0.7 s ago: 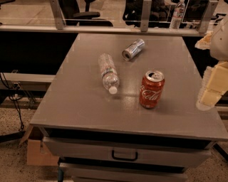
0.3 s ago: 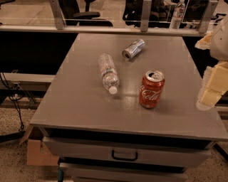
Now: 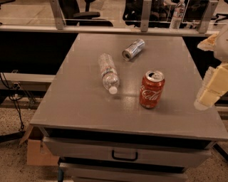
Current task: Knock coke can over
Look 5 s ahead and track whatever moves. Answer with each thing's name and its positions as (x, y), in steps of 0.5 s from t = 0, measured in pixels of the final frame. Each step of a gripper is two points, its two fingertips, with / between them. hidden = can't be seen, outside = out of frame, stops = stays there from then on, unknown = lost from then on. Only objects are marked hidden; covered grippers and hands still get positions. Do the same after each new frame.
red Coca-Cola can: (152, 89) (152, 89) (152, 89) (152, 89) (152, 89) (152, 89) (152, 89) (147, 90) (142, 90) (141, 82) (141, 79)
robot gripper: (198, 107)/(198, 46) (198, 107)/(214, 56) (194, 103)/(215, 57) (186, 102)/(208, 58) (177, 111)/(198, 65) (164, 117)/(188, 71) (147, 118)/(175, 73) (140, 108)/(162, 75) (133, 97)/(149, 77) (132, 91)/(146, 66) (132, 89)/(144, 63)

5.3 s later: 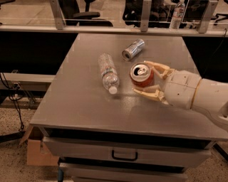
red Coca-Cola can: (142, 77) (151, 64) (155, 58) (158, 54) (166, 46) (175, 56) (178, 69) (176, 82) (169, 89) (166, 101) (161, 105)
robot gripper: (133, 89)/(144, 62) (141, 77)/(148, 49) (146, 72)/(150, 43) (150, 68)/(153, 39) (159, 60)/(160, 34) (170, 69)/(168, 44) (178, 82)/(169, 59) (180, 95)/(164, 73) (175, 102)/(155, 82) (176, 115)/(151, 92) (183, 123)/(144, 85)

